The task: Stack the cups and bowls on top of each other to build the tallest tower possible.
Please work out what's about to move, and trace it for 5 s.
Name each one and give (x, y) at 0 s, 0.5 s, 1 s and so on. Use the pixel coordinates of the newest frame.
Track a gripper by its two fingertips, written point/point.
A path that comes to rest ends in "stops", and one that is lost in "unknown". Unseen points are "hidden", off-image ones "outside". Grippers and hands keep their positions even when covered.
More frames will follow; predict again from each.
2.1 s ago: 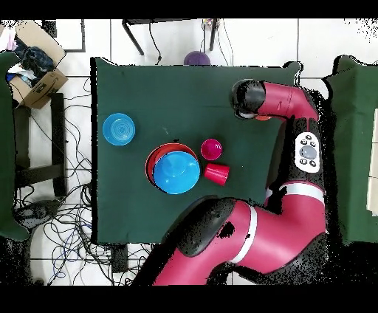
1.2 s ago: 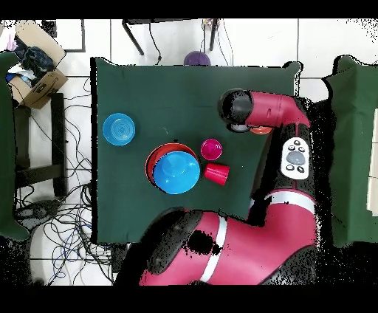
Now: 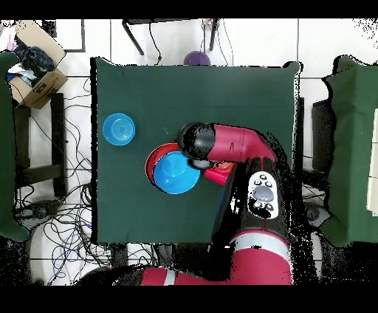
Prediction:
small orange bowl: (221, 154) (215, 163) (215, 166) (213, 165) (207, 164) (208, 160) (200, 154) (181, 151) (166, 150) stops
gripper: (208, 154)/(208, 154) (203, 165)/(203, 165) (204, 165)/(204, 165) (202, 163)/(202, 163) (198, 162)/(198, 162) (197, 157)/(197, 157) (193, 150)/(193, 150) (174, 147)/(174, 147) (164, 146)/(164, 146) stops

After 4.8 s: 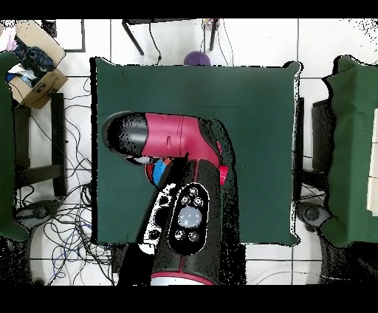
small orange bowl: (165, 150) (166, 152) (168, 159) (171, 166) (173, 170) (174, 171) stops
gripper: (165, 143)/(165, 143) (165, 146)/(165, 146) (165, 155)/(165, 155) (166, 167)/(166, 167) (167, 169)/(167, 169) (168, 166)/(168, 166) (167, 168)/(167, 168) (161, 167)/(172, 171) (161, 166)/(172, 170) (162, 171)/(174, 175) (168, 168)/(180, 173)

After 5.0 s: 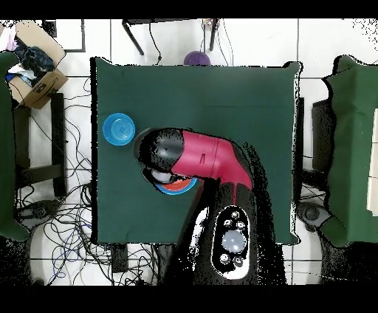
gripper: (171, 164)/(183, 169) (192, 136)/(204, 142) (207, 114)/(219, 120) (210, 102)/(222, 107) (216, 91)/(227, 97) (217, 93)/(229, 99) (210, 98)/(221, 104) (194, 111)/(205, 117) (195, 124)/(204, 131) (210, 129)/(219, 136) (217, 126)/(226, 134)

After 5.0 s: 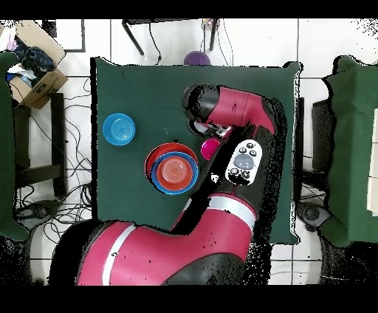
magenta cup: (211, 149) (211, 149) (211, 149) (211, 149) (212, 152) (215, 157) (217, 159) (217, 157) (220, 151) hidden hidden
gripper: (217, 127)/(226, 134) (212, 124)/(220, 132) (204, 123)/(212, 131) (205, 126)/(213, 134) (207, 138)/(215, 146) (210, 151)/(217, 159) (212, 150)/(215, 153) (214, 149)/(214, 149) (217, 140)/(217, 140) (228, 131)/(228, 131) (228, 140)/(228, 140)

